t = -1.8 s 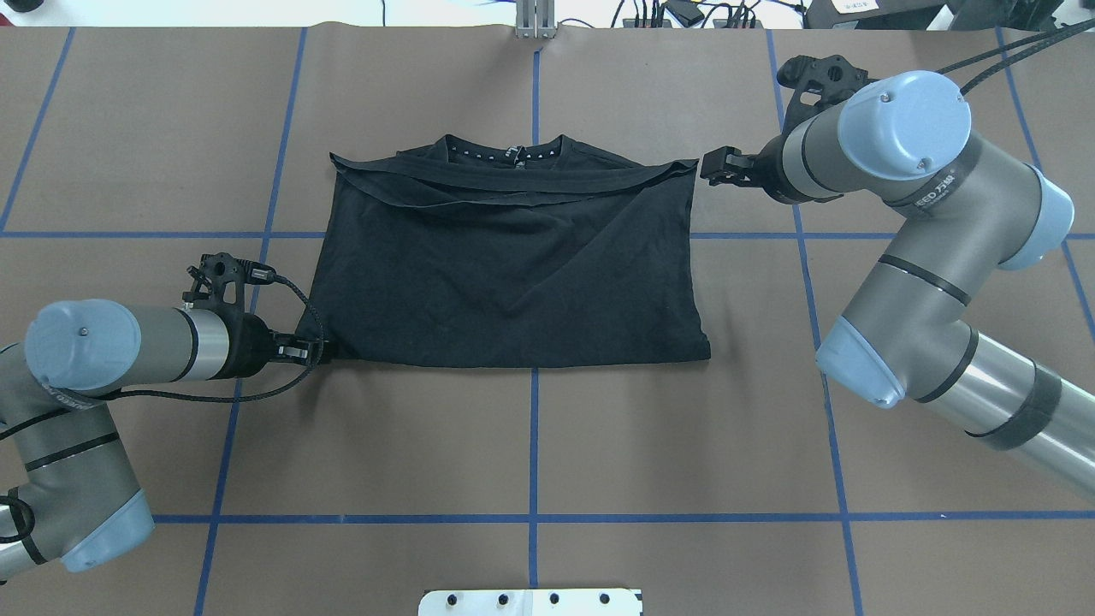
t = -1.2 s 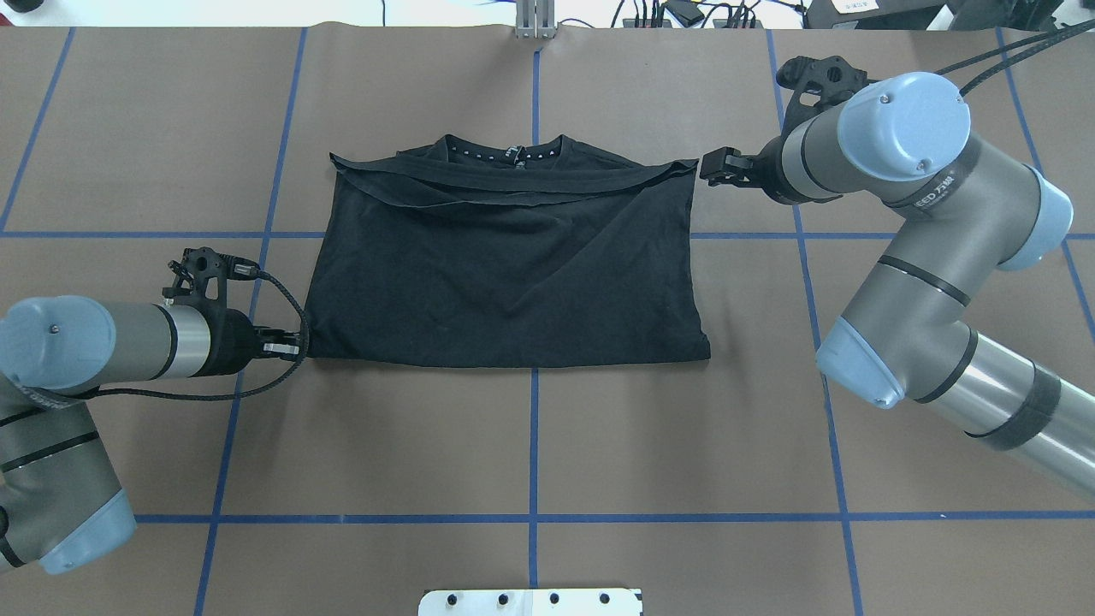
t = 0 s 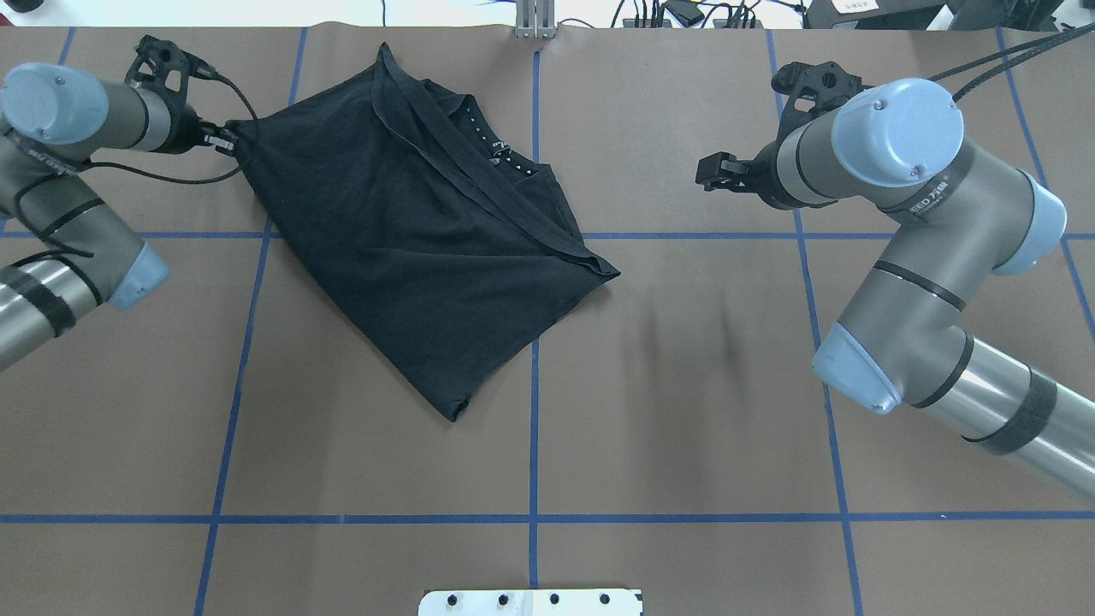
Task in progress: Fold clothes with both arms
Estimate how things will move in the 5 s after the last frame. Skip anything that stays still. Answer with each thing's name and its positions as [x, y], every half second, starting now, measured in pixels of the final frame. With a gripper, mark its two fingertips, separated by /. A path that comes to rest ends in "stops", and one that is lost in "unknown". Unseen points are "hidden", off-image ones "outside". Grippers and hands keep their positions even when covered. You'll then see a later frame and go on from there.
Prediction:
black t-shirt: [421, 224] [416, 222] [411, 220] [406, 217] [405, 217] [405, 217] [405, 217] [405, 217] [414, 224] [444, 252] [466, 277]
robot's left gripper: [230, 135]/[231, 136] [193, 85]/[210, 95] [141, 73]/[190, 106] [136, 79]/[186, 110] [135, 84]/[185, 114] stops
robot's right gripper: [709, 184]/[773, 197] [692, 196]/[757, 209] [603, 177]/[664, 191] [524, 165]/[581, 183] [511, 173]/[563, 189] [512, 173]/[554, 186] [521, 178]/[548, 186] [525, 174]/[526, 174] [537, 204]/[538, 204] [582, 271]/[583, 271] [575, 326]/[576, 326]

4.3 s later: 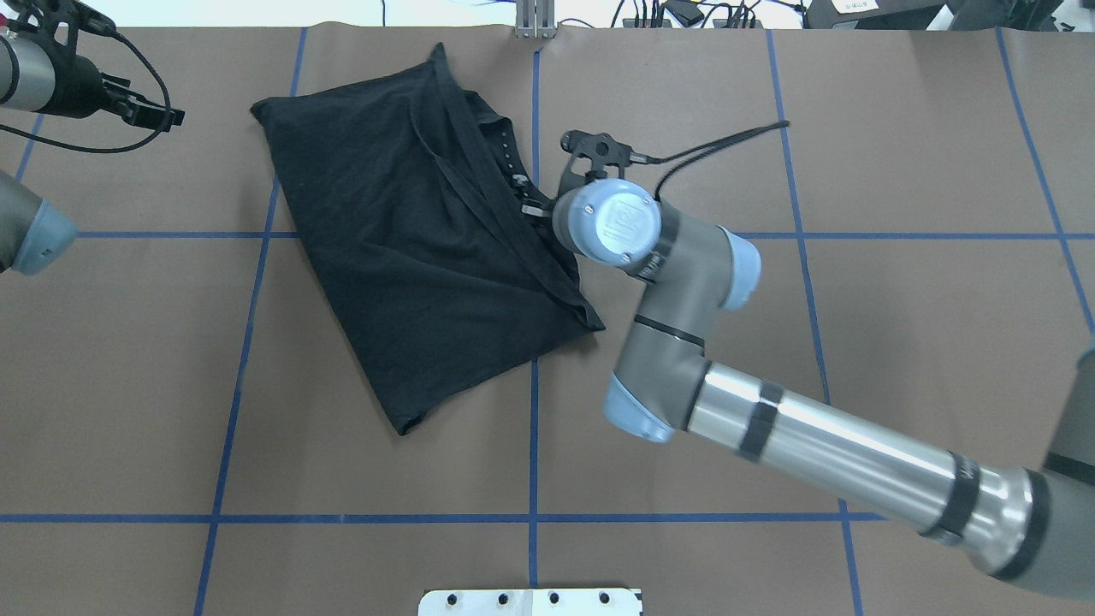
black t-shirt: [429, 234] [461, 270] [470, 283] [477, 292] stops
robot's right gripper: [569, 238]/[570, 238] [579, 307]/[580, 307] [584, 335]/[586, 335] [604, 337]/[605, 337] [599, 318]/[623, 321] [543, 325]/[610, 331] [546, 375]/[611, 371] [555, 391]/[605, 375] [543, 396]/[589, 380] [542, 399]/[588, 383] [533, 409]/[573, 395]

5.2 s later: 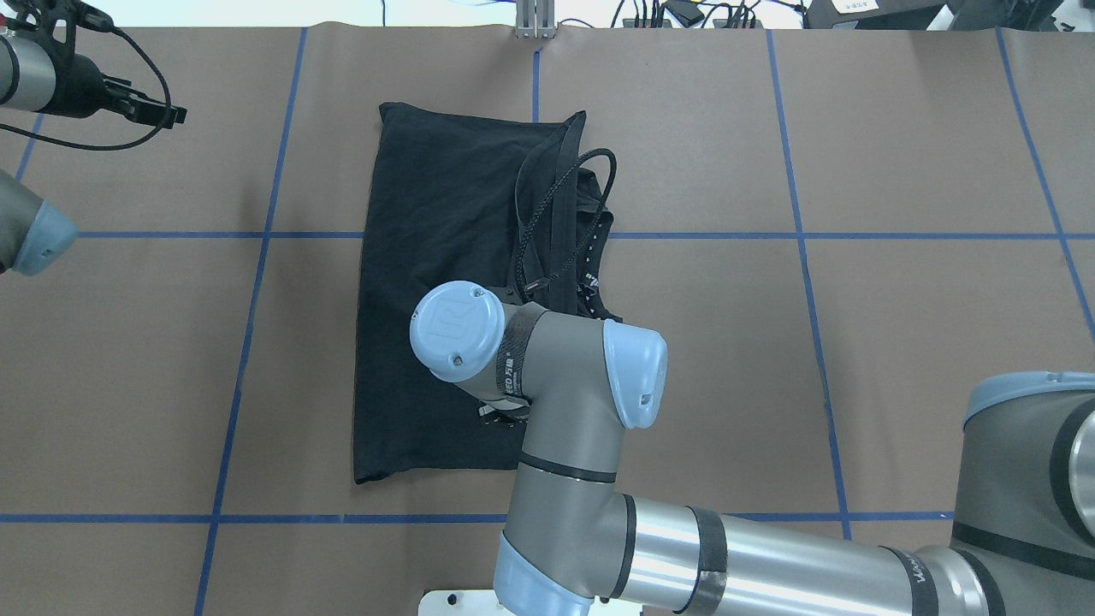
black t-shirt: [479, 293] [479, 293] [479, 293] [479, 293] [479, 293] [491, 303] [504, 315] [512, 322] stops
robot's right gripper: [536, 419]/[571, 405] [550, 437]/[582, 424] [566, 443]/[594, 431] [588, 444]/[588, 444] [602, 435]/[602, 435] [655, 453]/[655, 453] [640, 456]/[660, 451] [590, 357]/[658, 344] [532, 257]/[594, 247] [539, 236]/[597, 223] [547, 253]/[602, 241]

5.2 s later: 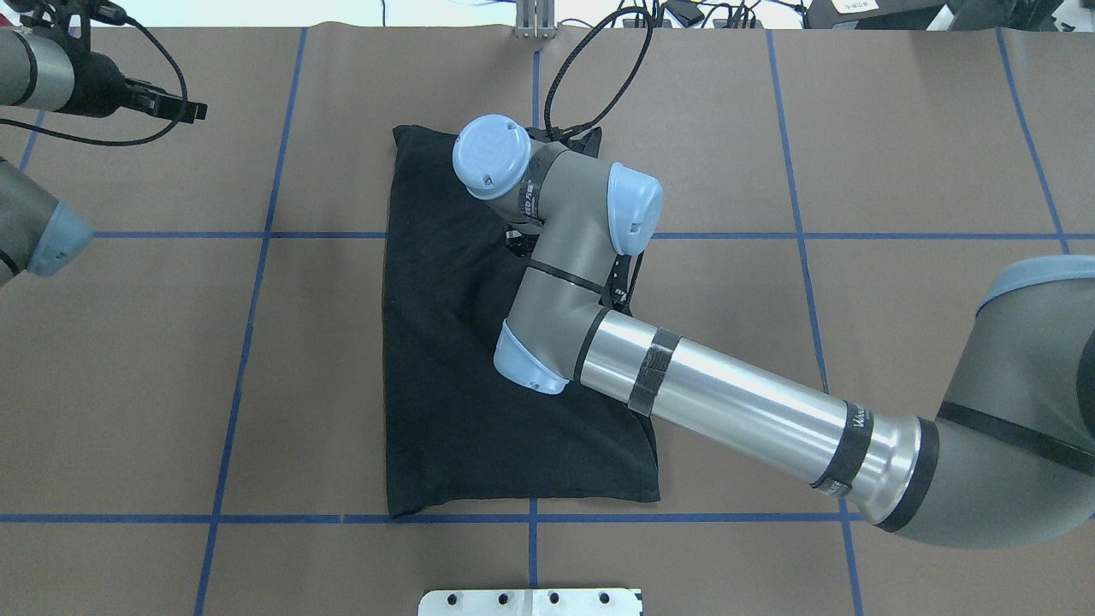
robot's left gripper: [153, 91]/[205, 112] [152, 92]/[204, 113] [152, 92]/[204, 113] [154, 90]/[206, 111] [158, 91]/[210, 111] [228, 123]/[278, 132] [327, 211]/[376, 204] [363, 355]/[411, 342] [380, 450]/[434, 434] [371, 493]/[431, 478] [377, 500]/[428, 487]
robot's right gripper: [545, 251]/[593, 241] [551, 245]/[551, 245] [553, 245]/[554, 245] [594, 245]/[595, 245] [623, 251]/[627, 251] [600, 236]/[651, 228] [635, 242]/[706, 242] [655, 289]/[725, 301] [668, 323]/[733, 337] stops

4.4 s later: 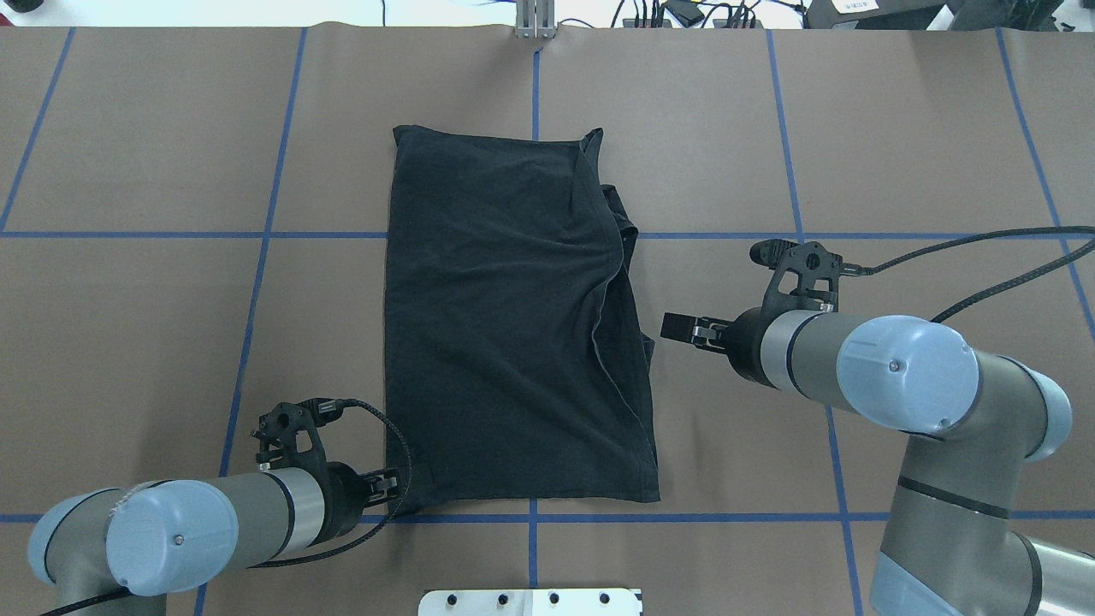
robot's left gripper: [373, 490]/[432, 474] [375, 498]/[429, 485] [381, 506]/[427, 495] [386, 507]/[424, 498] [403, 503]/[409, 502] [402, 496]/[403, 496] [382, 496]/[384, 495] stops
robot's right gripper: [670, 326]/[734, 340] [668, 327]/[732, 340] [668, 327]/[731, 340] [667, 327]/[731, 340] [668, 328]/[732, 341] [656, 341]/[720, 354] [615, 378]/[677, 392] [581, 391]/[639, 409] [584, 395]/[636, 410] [586, 402]/[635, 416] [591, 404]/[635, 416]

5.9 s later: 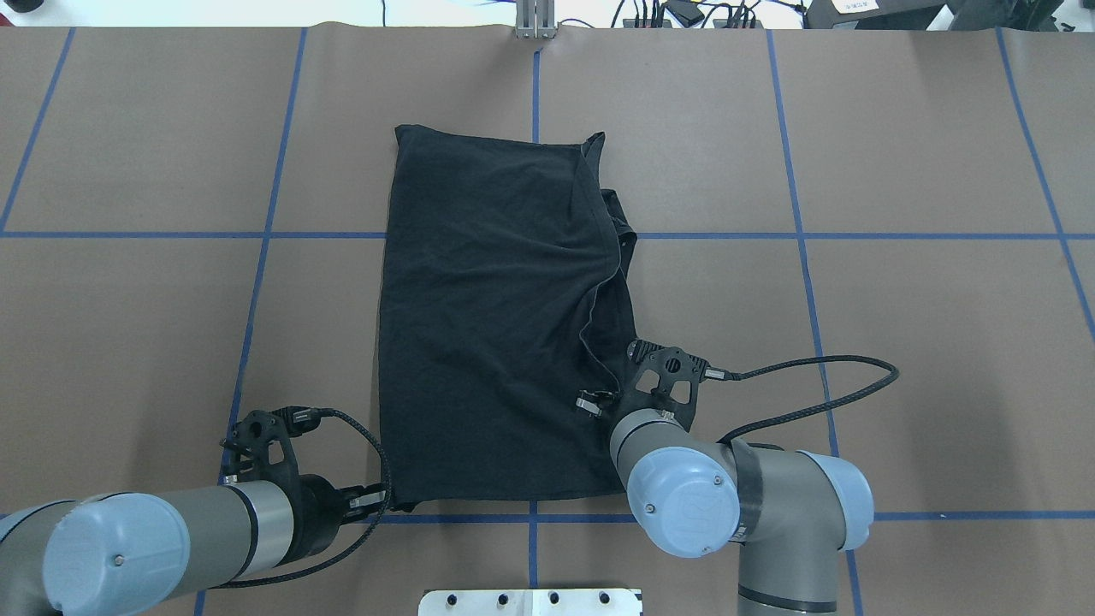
black t-shirt: [508, 322] [533, 357] [544, 378] [546, 336] [540, 302] [538, 288] [536, 277] [534, 266] [533, 260] stops
robot's left gripper: [393, 496]/[395, 495] [401, 498]/[403, 497] [413, 489]/[414, 488] [434, 375]/[436, 374] [438, 262]/[440, 261] [441, 201]/[442, 201] [444, 195]/[445, 195] [441, 186]/[442, 186] [443, 176]/[445, 175] [441, 165]/[455, 163] [396, 131]/[453, 131]
robot's right gripper: [613, 395]/[616, 396] [641, 423]/[644, 424] [644, 436]/[647, 437] [639, 388]/[642, 389] [628, 326]/[631, 327] [638, 282]/[641, 283] [613, 253]/[616, 254] [621, 236]/[623, 237] [622, 233]/[625, 234] [603, 209]/[635, 220] [555, 199]/[618, 218]

